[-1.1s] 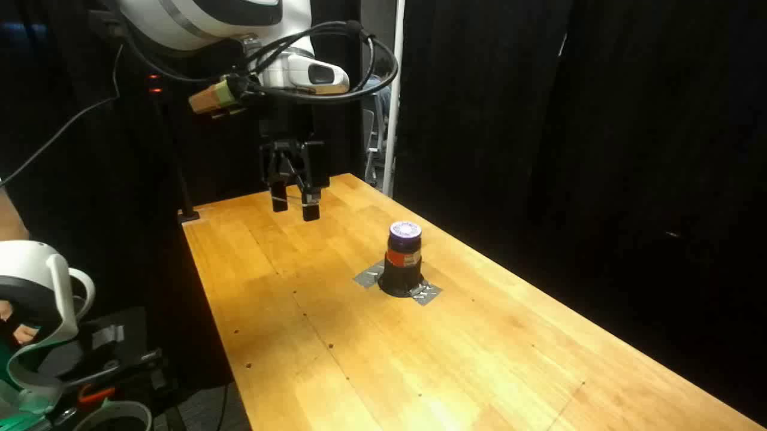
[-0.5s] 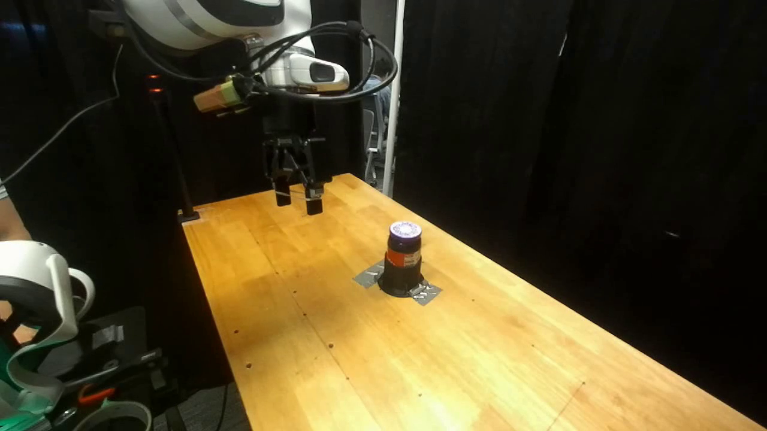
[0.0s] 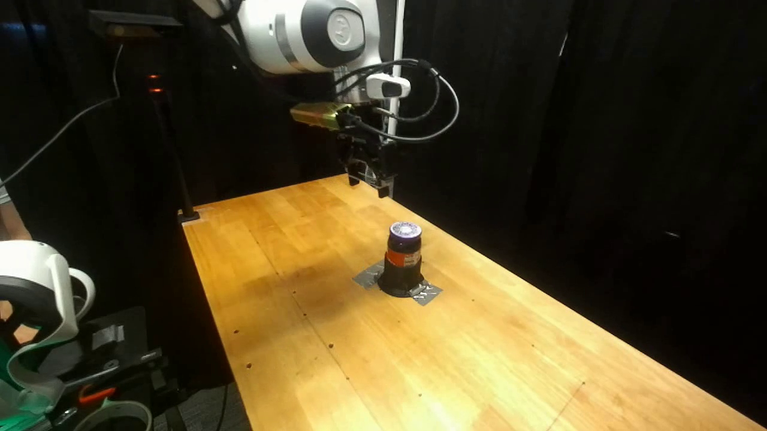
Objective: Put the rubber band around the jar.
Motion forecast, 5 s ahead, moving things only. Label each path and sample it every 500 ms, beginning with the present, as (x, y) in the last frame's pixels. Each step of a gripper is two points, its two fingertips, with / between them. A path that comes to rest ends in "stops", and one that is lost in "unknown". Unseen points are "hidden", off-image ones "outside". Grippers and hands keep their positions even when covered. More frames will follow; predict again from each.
thin rubber band: (369, 182) (409, 208) (418, 223) (415, 231) (409, 237) (406, 239) (404, 242) (401, 244) (397, 245) (399, 246) (404, 247)
gripper: (382, 195)/(355, 184) (425, 222)/(395, 208) (433, 239)/(404, 224) (430, 251)/(400, 234) (424, 255)/(394, 236) (423, 256)/(394, 234) (413, 262)/(384, 237) (403, 273)/(375, 247) (393, 280)/(371, 260) (384, 273)/(378, 267) (402, 265)/(400, 263)

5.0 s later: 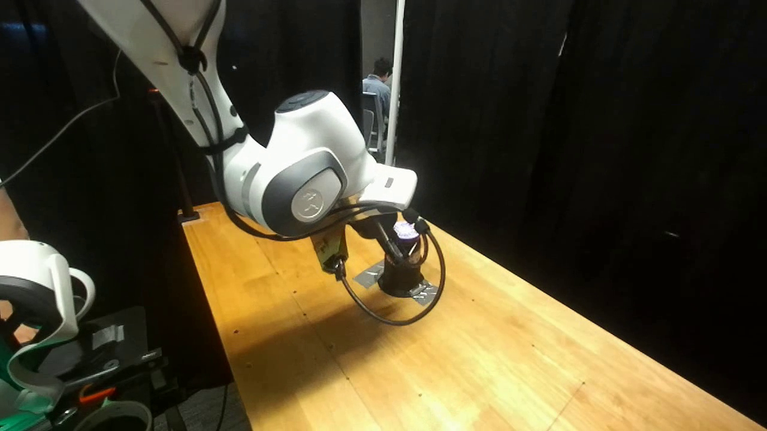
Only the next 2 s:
gripper: (402, 265)/(400, 263) (403, 263)/(401, 260) (393, 250)/(391, 247) (396, 245)/(395, 242) (395, 241)/(393, 238)

